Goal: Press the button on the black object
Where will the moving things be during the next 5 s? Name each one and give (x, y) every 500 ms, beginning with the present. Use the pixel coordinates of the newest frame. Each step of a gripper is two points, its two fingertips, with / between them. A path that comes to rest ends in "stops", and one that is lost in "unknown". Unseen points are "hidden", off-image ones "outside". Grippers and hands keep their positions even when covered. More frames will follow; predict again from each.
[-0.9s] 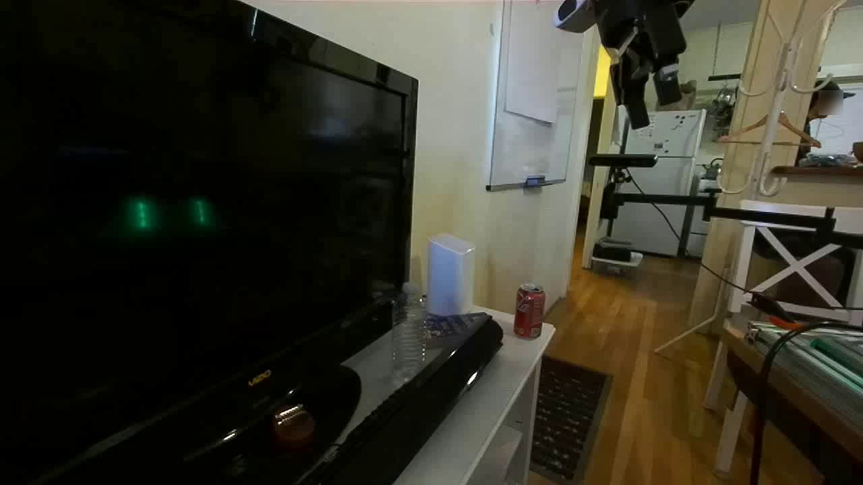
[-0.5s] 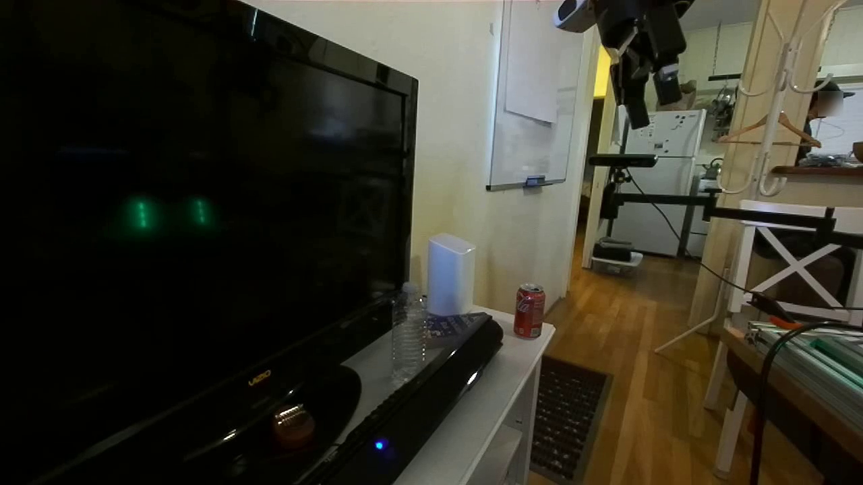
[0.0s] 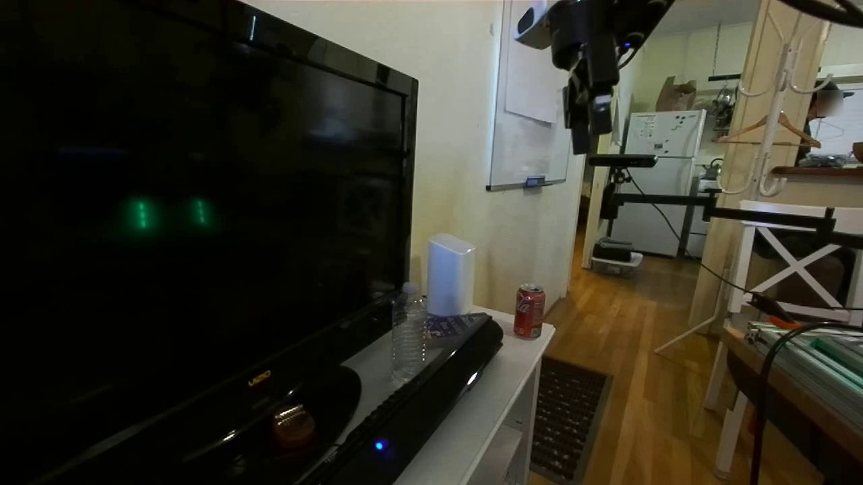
gripper: (584, 153)/(600, 135) (522, 217)/(515, 205) (505, 238)/(492, 227) (482, 288)/(464, 290) (429, 326)/(419, 333) (391, 355)/(391, 355) (390, 367)/(390, 367) (386, 384)/(385, 385) (372, 401)/(372, 401) (363, 412)/(363, 413) (356, 408)/(356, 408)

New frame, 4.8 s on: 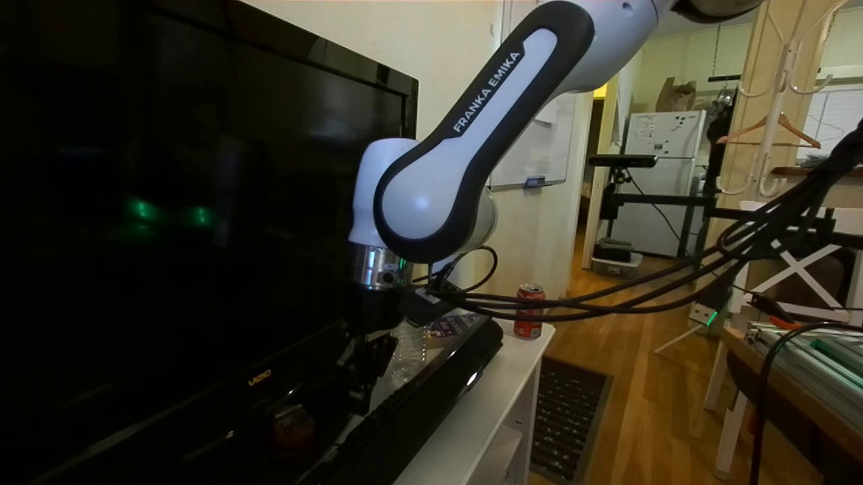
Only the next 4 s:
gripper: (361, 411)/(360, 412) (357, 403)/(357, 403) (374, 398)/(373, 398) (377, 396)/(376, 397) (378, 402)/(378, 402) (378, 401)/(377, 401) (361, 365)/(361, 365) (393, 335)/(374, 344) (448, 284)/(403, 303)

